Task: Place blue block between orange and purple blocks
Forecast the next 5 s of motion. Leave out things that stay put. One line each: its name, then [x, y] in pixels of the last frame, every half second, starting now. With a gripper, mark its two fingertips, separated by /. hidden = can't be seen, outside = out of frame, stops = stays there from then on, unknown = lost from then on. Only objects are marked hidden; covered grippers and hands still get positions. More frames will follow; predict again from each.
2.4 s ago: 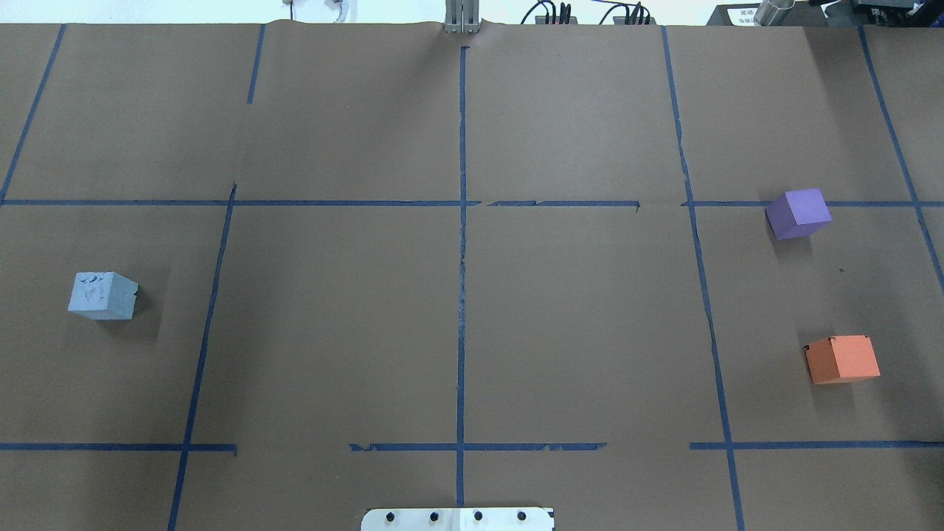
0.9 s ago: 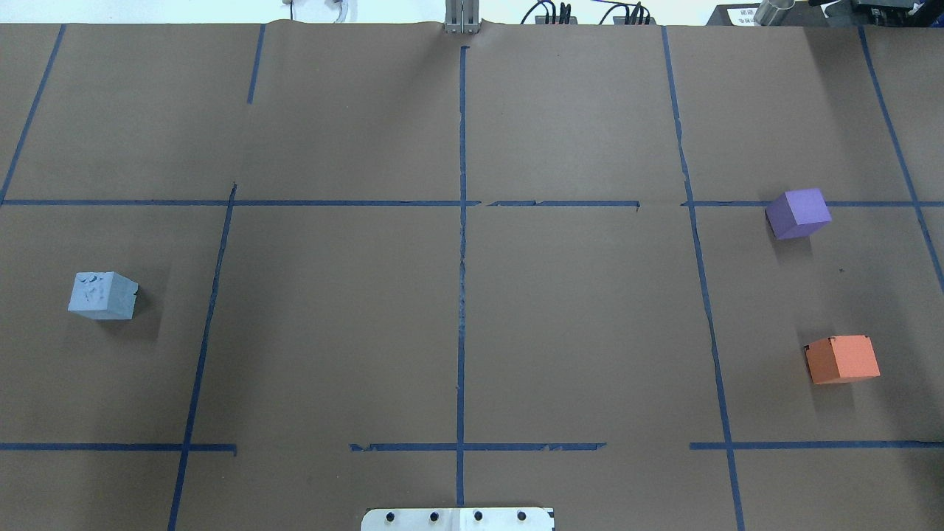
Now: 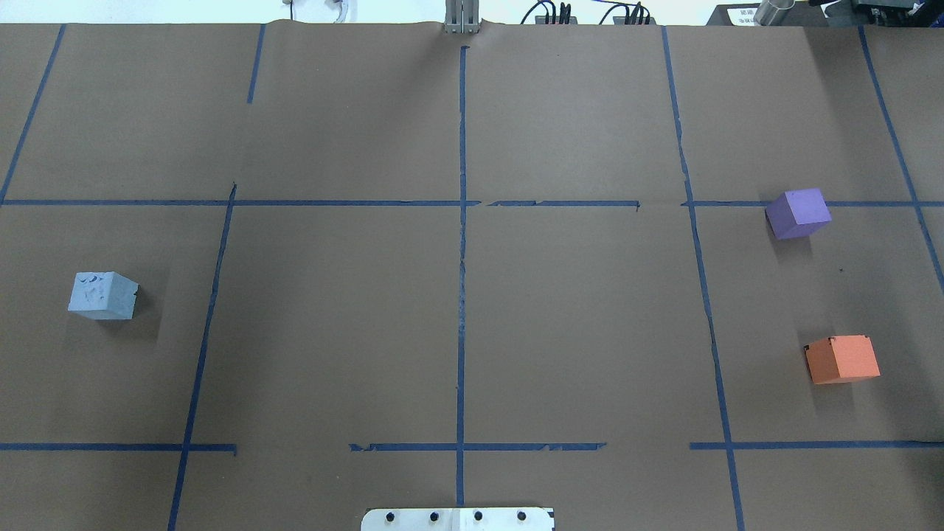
light blue block: [103, 295] [103, 295] [103, 295] [102, 295] [96, 295] [100, 299] [100, 299] [100, 299] [113, 295] [161, 245] [322, 266]
robot's left gripper: outside outside [38, 271]/[97, 268] [73, 281]/[131, 279] [67, 279]/[126, 277] [66, 277]/[125, 276] [63, 288]/[120, 288] [76, 303]/[127, 316] [91, 297]/[128, 308] [145, 250]/[177, 256] [308, 272]/[342, 275]

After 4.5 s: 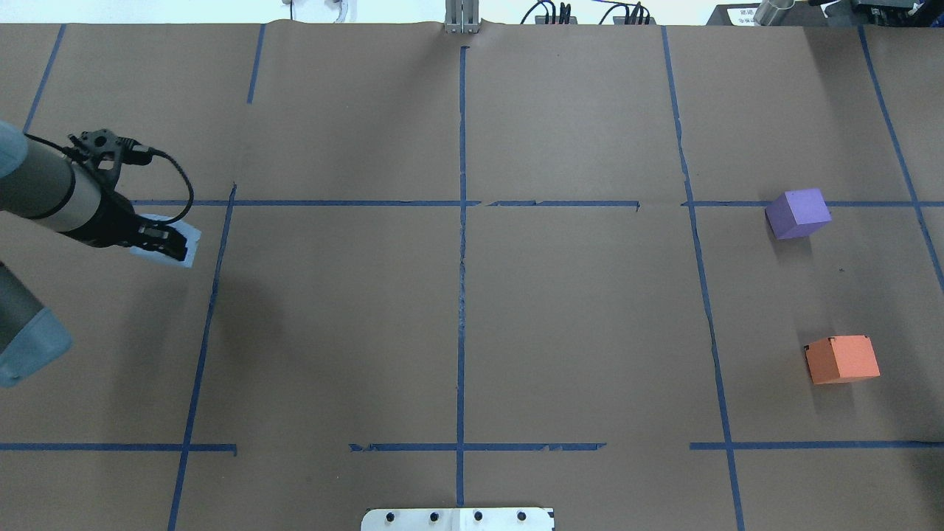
light blue block: [165, 240] [326, 266] [376, 273] [426, 280] [460, 285] stops
robot's left gripper: [157, 247]/[189, 253] [321, 276]/[354, 279] [418, 292]/[451, 293] [438, 289]/[470, 292] [443, 287]/[476, 289] [436, 285]/[483, 288] [431, 249]/[488, 251] [340, 223]/[399, 224] [213, 221]/[273, 228] [122, 245]/[185, 253] [107, 252]/[171, 259]
robot's right gripper: outside outside outside outside outside outside outside [823, 246]/[875, 245] [628, 256]/[685, 262] [488, 264]/[548, 271] [437, 264]/[495, 271]

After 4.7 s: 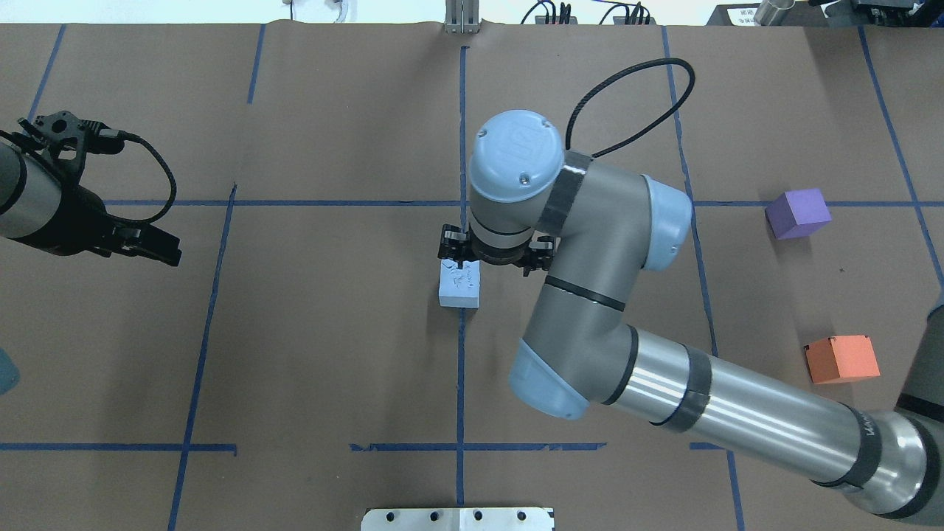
light blue block: [459, 283] [459, 283] [459, 283] [459, 283] [459, 283] [524, 264] [612, 238] [720, 232] [818, 251] [832, 271] [826, 280]
robot's right gripper: [458, 264]/[518, 270] [436, 265]/[493, 270] [430, 271]/[486, 272] [427, 276]/[482, 276] [431, 283]/[481, 281] [447, 276]/[482, 276] [548, 238]/[584, 240] [699, 216]/[735, 218] [793, 254]/[828, 254] [807, 269]/[841, 270] [795, 284]/[828, 283]

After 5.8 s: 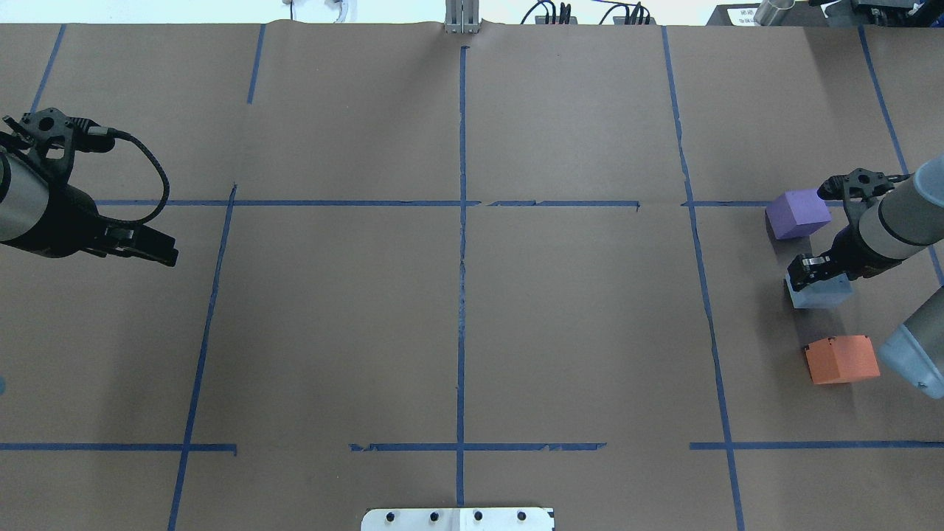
robot's left gripper: [108, 249]/[172, 257] [109, 248]/[173, 256] [110, 247]/[174, 256] [108, 248]/[173, 256] [74, 245]/[138, 259] outside/[10, 240] outside outside outside outside outside
robot's right gripper: [789, 286]/[823, 283] [787, 281]/[820, 278] [783, 279]/[831, 274] [785, 275]/[839, 269] [855, 254]/[912, 250] outside outside outside outside stops

